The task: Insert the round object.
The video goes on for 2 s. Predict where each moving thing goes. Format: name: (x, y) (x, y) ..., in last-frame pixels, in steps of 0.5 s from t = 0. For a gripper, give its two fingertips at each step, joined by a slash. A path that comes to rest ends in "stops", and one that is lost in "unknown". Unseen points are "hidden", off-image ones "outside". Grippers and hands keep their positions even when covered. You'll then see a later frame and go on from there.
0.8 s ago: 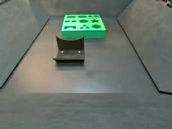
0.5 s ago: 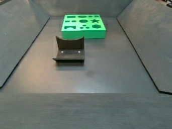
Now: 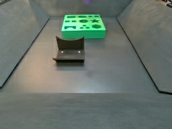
purple cylinder: (88, 1) (86, 6) (85, 9) (84, 12) (82, 12)
robot gripper: outside (79, 3)/(91, 3) (79, 6)/(90, 6) (78, 10)/(89, 10) (77, 10)/(87, 10)

